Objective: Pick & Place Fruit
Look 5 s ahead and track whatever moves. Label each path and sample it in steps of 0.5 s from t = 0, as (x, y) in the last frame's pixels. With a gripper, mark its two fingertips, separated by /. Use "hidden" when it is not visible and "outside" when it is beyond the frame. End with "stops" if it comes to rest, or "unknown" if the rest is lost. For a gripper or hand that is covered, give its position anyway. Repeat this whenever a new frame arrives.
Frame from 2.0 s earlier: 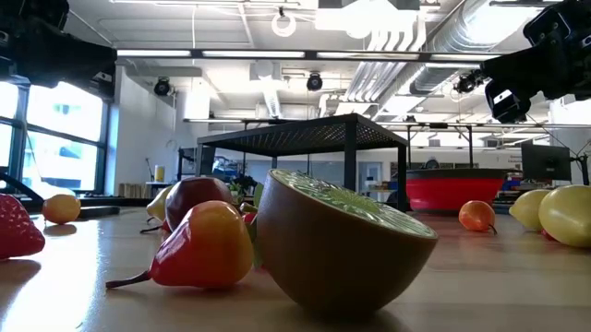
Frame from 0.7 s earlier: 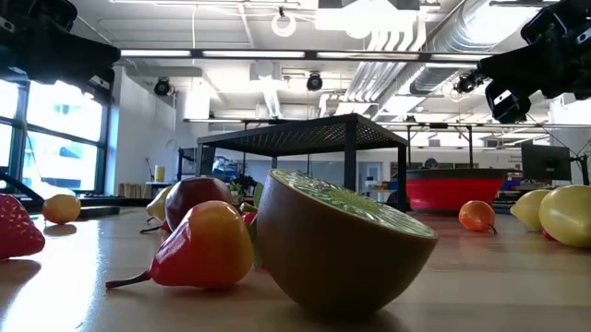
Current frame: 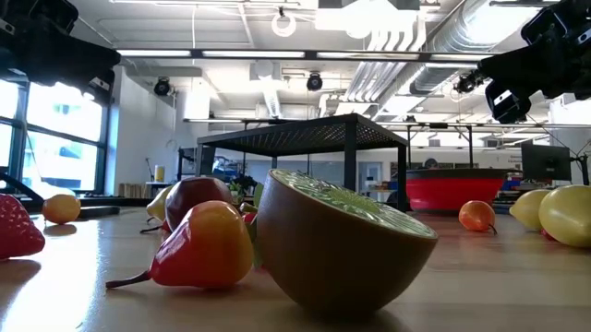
robot's left gripper: (117, 59)/(117, 59) (117, 58)/(117, 58) (117, 58)/(117, 58) (122, 55)/(122, 55) (144, 62)/(144, 62) (144, 64)/(144, 64) (118, 52)/(118, 52) (77, 67)/(77, 67) (81, 67)/(82, 66) (69, 84)/(86, 79) (70, 89)/(94, 85)
robot's right gripper: (481, 67)/(481, 67) (481, 67)/(481, 67) (477, 40)/(477, 40) (464, 29)/(464, 29) (450, 44)/(450, 45) (450, 44)/(450, 44) (450, 45)/(450, 45) (452, 61)/(452, 61) stops

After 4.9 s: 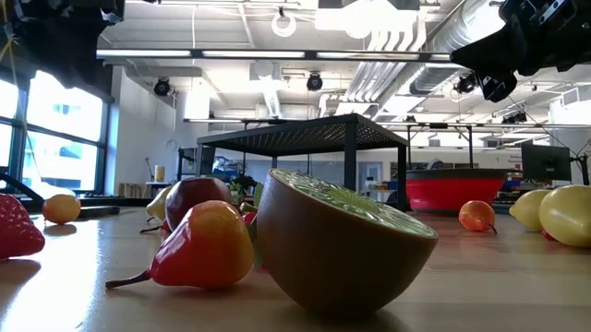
robot's left gripper: (71, 89)/(92, 85) (70, 89)/(95, 84) (53, 129)/(86, 129) (87, 133)/(120, 126) (98, 164)/(128, 164) (75, 195)/(104, 196) (79, 210)/(110, 211) (78, 209)/(110, 211) (79, 209)/(112, 211) (83, 213)/(105, 216) (81, 217)/(103, 219)

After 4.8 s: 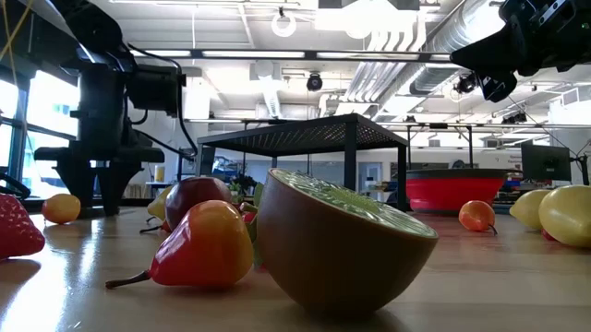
black marker: (96, 212) (96, 212) (96, 212) (101, 212) (109, 198) (122, 163) (135, 128) (158, 81) (172, 70) (207, 69) (237, 89)
robot's left gripper: (82, 216)/(104, 219) (81, 217)/(103, 219) (82, 217)/(103, 219) (88, 218)/(99, 219) (91, 216)/(99, 217) (94, 191)/(101, 191) (132, 134)/(138, 133) (164, 79)/(169, 75) (174, 76)/(178, 72) (212, 62)/(216, 58) (240, 94)/(243, 92)

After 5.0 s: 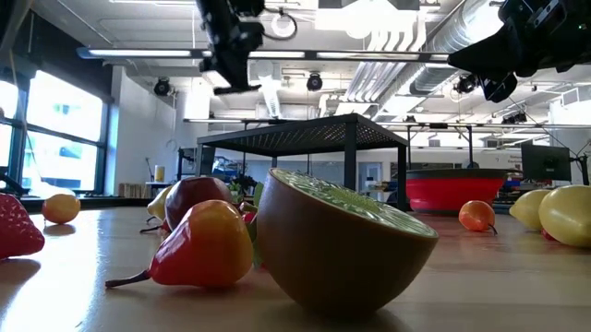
black marker: (237, 89) (244, 107) (248, 123) (248, 128) (247, 130) hidden hidden hidden hidden hidden hidden
robot's left gripper: (240, 94)/(243, 92) (250, 121)/(254, 119) (252, 125)/(256, 123) (248, 131)/(251, 130) (250, 135)/(254, 134) (249, 135)/(255, 133) (258, 125)/(259, 125) (268, 114)/(269, 113) (285, 92)/(285, 92) (278, 46)/(278, 45) (221, 7)/(220, 6)

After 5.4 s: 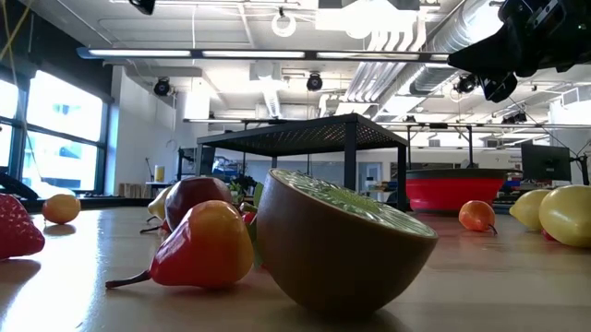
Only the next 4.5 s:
robot's right gripper: (448, 60)/(448, 60) (448, 55)/(448, 55) (441, 51)/(441, 51) (426, 51)/(426, 51) (434, 87)/(434, 87) (451, 128)/(451, 128) (450, 140)/(455, 136) (444, 147)/(449, 142) (452, 177)/(453, 166) (455, 186)/(457, 176)

